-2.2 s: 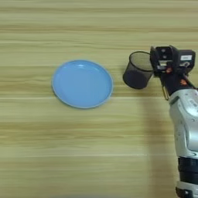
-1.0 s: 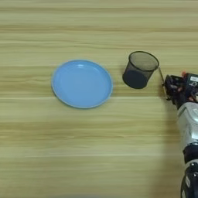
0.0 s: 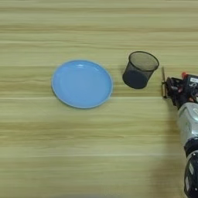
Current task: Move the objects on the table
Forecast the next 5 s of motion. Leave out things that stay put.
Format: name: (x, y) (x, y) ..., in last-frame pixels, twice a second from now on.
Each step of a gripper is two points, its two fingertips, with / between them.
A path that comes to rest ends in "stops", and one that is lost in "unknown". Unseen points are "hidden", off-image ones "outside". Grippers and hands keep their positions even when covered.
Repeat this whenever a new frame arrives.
blue round plate: (82, 84) (82, 84) (82, 84) (82, 84) (82, 84) (82, 84) (82, 84) (82, 84) (84, 84) (85, 84) (87, 84)
black robot gripper: (168, 78)/(186, 79) (166, 77)/(190, 79) (165, 67)/(195, 69) (166, 54)/(196, 56) (145, 43)/(177, 42) (109, 35)/(141, 28) (90, 53)/(120, 43) (72, 70)/(98, 58) (71, 75)/(96, 62) (75, 76)/(99, 64) (79, 78)/(102, 65)

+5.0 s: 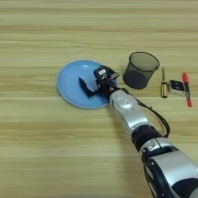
black mesh pen holder: (141, 70) (141, 70) (141, 70) (141, 70) (141, 70) (141, 70) (141, 70) (141, 69) (141, 69) (144, 68) (146, 67)
black robot gripper: (79, 78)/(102, 65) (82, 77)/(105, 65) (85, 76)/(108, 65) (85, 67)/(108, 54) (109, 58)/(139, 49) (133, 63)/(166, 60) (130, 78)/(162, 74) (130, 76)/(161, 72) (129, 71)/(159, 66) (129, 67)/(157, 64) (130, 64)/(155, 61)

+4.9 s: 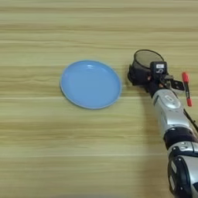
black mesh pen holder: (146, 67) (147, 63) (132, 51) (103, 60) (92, 70) (92, 75) (91, 76) (92, 80) stops
black robot gripper: (130, 65)/(155, 62) (131, 60)/(156, 58) (115, 51)/(140, 45) (86, 60)/(110, 51) (77, 70)/(99, 61) (76, 74)/(100, 66) (76, 72)/(101, 62) (80, 80)/(104, 70) (87, 87)/(112, 76) (95, 93)/(120, 82) (113, 95)/(139, 86)

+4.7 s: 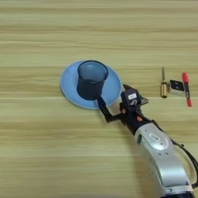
yellow-handled screwdriver: (164, 83) (164, 83) (164, 83) (164, 83) (164, 82) (164, 82) (164, 81) (164, 80) (157, 79) (138, 77) (128, 77)
small black and silver box: (176, 87) (176, 87) (176, 87) (176, 87) (176, 87) (176, 87) (176, 87) (175, 86) (168, 85) (150, 83) (139, 82)
black robot gripper: (98, 96)/(123, 84) (122, 94)/(149, 87) (146, 91)/(175, 90) (160, 89)/(190, 91) (160, 87)/(190, 88) (160, 85)/(188, 85) (162, 83)/(185, 83) (163, 82)/(183, 82) (155, 81)/(176, 81) (138, 79)/(159, 78) (126, 80)/(149, 78)

